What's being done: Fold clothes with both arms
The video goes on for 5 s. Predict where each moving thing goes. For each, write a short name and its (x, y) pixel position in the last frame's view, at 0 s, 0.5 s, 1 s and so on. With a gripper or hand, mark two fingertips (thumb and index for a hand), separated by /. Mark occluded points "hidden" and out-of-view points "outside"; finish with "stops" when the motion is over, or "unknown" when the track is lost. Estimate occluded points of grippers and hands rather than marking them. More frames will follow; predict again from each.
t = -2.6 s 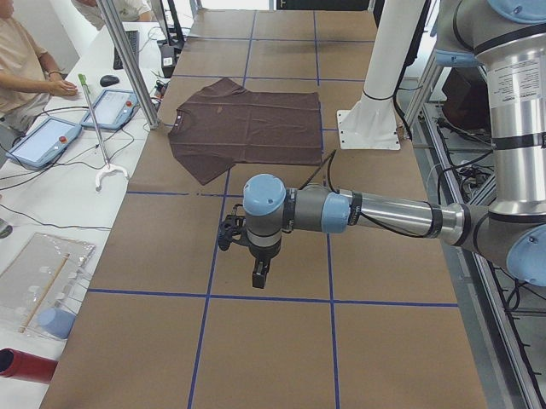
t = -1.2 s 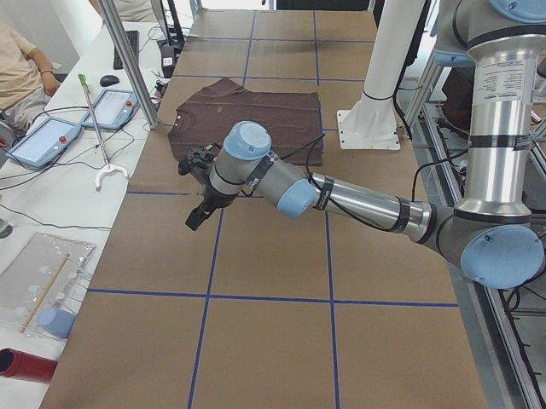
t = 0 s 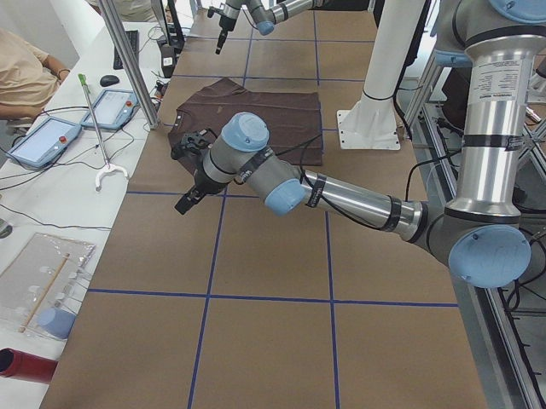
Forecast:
human hand on the right: (62, 78)/(66, 81) (65, 74)/(68, 78) (67, 71)/(71, 75) stops
robot's right gripper: (218, 54)/(220, 49) (220, 74)/(222, 70) (222, 79)/(224, 75) (223, 80)/(224, 76) (223, 80)/(224, 76) (223, 79)/(223, 79) (223, 78)/(224, 76) (224, 80)/(225, 76) (224, 80)/(225, 77) (222, 79)/(222, 79) (216, 81)/(216, 81)

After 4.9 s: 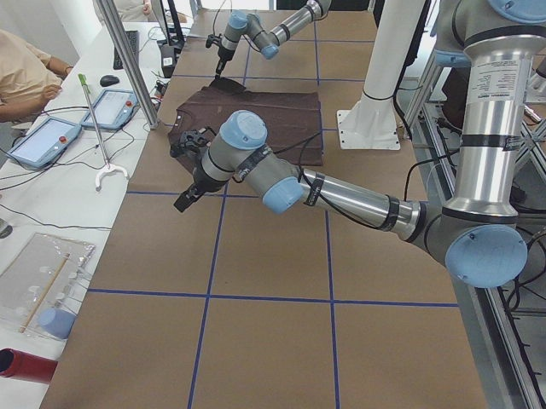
robot's left gripper: (181, 209)/(203, 190) (181, 209)/(204, 191) (181, 209)/(203, 190) (191, 191)/(212, 175) (200, 168)/(211, 150) (202, 163)/(205, 152) (201, 177)/(202, 167) (200, 184)/(201, 176) (202, 187)/(203, 178) (202, 184)/(203, 179) (202, 179)/(202, 179)
robot's right gripper: (217, 79)/(217, 79) (214, 93)/(215, 93) (213, 98)/(216, 93) (211, 67)/(214, 58) (223, 28)/(222, 21) (232, 16)/(230, 11) (235, 16)/(233, 10) stops

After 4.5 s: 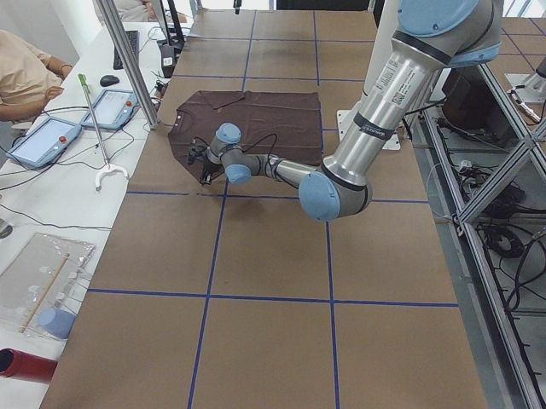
robot's left gripper: (202, 184)/(203, 179) (202, 179)/(202, 179) (202, 184)/(203, 178) (201, 185)/(203, 178) (202, 186)/(204, 179) (202, 186)/(204, 180) (203, 179)/(203, 178) (203, 155)/(203, 154) (208, 140)/(208, 139) (211, 136)/(212, 131) (225, 133)/(230, 118)
robot's right gripper: (237, 15)/(235, 10) (238, 16)/(236, 10) (238, 16)/(236, 10) (238, 16)/(236, 10) (238, 16)/(236, 10) (239, 16)/(237, 10) (238, 16)/(237, 10) (238, 16)/(236, 10) (237, 15)/(235, 10) (236, 15)/(235, 10) (241, 34)/(242, 28)

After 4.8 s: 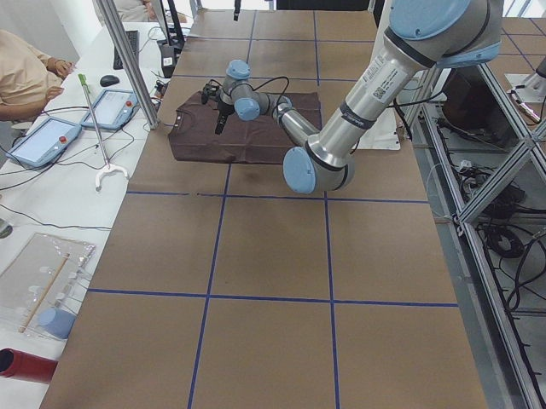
robot's left gripper: (218, 133)/(223, 121) (244, 132)/(250, 115) (285, 142)/(288, 124) (310, 158)/(309, 143) (315, 165)/(313, 154) (318, 167)/(316, 157) (319, 167)/(318, 158) (321, 167)/(320, 158) (321, 164)/(321, 162) (321, 160)/(321, 160) (321, 156)/(321, 156)
robot's right gripper: (236, 23)/(236, 18) (260, 51)/(262, 45) (295, 73)/(298, 68) (305, 76)/(308, 71) (306, 76)/(309, 72) (306, 76)/(309, 72) (307, 76)/(310, 72) (307, 76)/(310, 72) (307, 76)/(310, 72) (307, 77)/(310, 72) (308, 83)/(312, 78)

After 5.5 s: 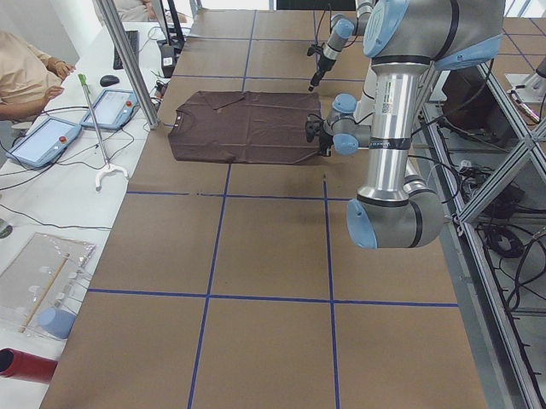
dark brown T-shirt: (247, 128) (247, 128) (248, 128) (248, 127) (248, 126) (254, 126) (261, 127) (262, 126) (258, 124) (253, 125) (250, 127)
human hand on the left: (60, 87)/(64, 89) outside outside outside (12, 27)/(17, 31) (23, 42)/(28, 46) (35, 58)/(41, 64) (42, 65)/(48, 72) (41, 60)/(47, 66) (40, 57)/(46, 62) (39, 55)/(45, 60)
human hand on the right: (70, 66)/(75, 69) (70, 66)/(75, 69) (70, 66)/(75, 69) (70, 66)/(75, 69) (70, 66)/(75, 69) (70, 66)/(75, 69) (70, 66)/(75, 69) (59, 61)/(62, 64) (32, 51)/(29, 53) (18, 46)/(12, 48) (18, 46)/(11, 48)
robot's left gripper: (319, 155)/(319, 155) (318, 155)/(318, 155) (317, 155)/(317, 154) (317, 155)/(317, 154) (318, 150)/(318, 150) (337, 120)/(337, 119) (329, 107)/(329, 107) (275, 117)/(275, 117) (243, 128)/(243, 128) (228, 141)/(228, 141) (222, 149)/(222, 149)
robot's right gripper: (310, 91)/(314, 86) (311, 95)/(315, 90) (311, 96)/(315, 92) (312, 95)/(313, 94) (315, 91)/(315, 91) (330, 63)/(330, 63) (325, 53)/(325, 53) (295, 64)/(296, 64) (271, 70)/(271, 69) (250, 82)/(250, 81) (240, 84)/(241, 84)

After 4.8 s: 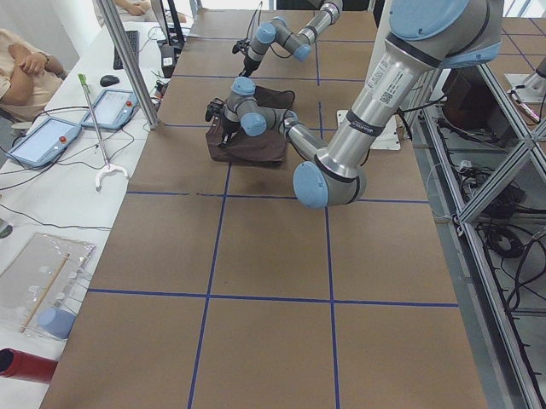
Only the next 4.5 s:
dark brown T-shirt: (250, 126) (250, 127) (249, 128) (249, 129) (249, 129) (249, 129) (249, 129) (246, 132) (239, 140) (233, 148)
human hand on the left: (39, 55)/(45, 60) (39, 55)/(45, 60) (39, 55)/(45, 60) (41, 56)/(47, 60) (44, 56)/(50, 62) (46, 54)/(51, 60) (45, 46)/(51, 52) (43, 41)/(50, 46) (41, 40)/(48, 45) (39, 39)/(46, 43)
human hand on the right: (18, 46)/(11, 48) (18, 46)/(11, 48) (18, 46)/(11, 48) (13, 42)/(8, 41) (8, 37)/(4, 33) (4, 33)/(1, 28) outside outside outside outside
robot's left gripper: (223, 147)/(223, 147) (220, 151)/(220, 151) (218, 151)/(220, 148) (225, 156)/(234, 142) (256, 165)/(260, 152) (273, 165)/(273, 158) (275, 166)/(275, 160) (275, 163)/(275, 163) (248, 175)/(249, 175) (198, 181)/(198, 181)

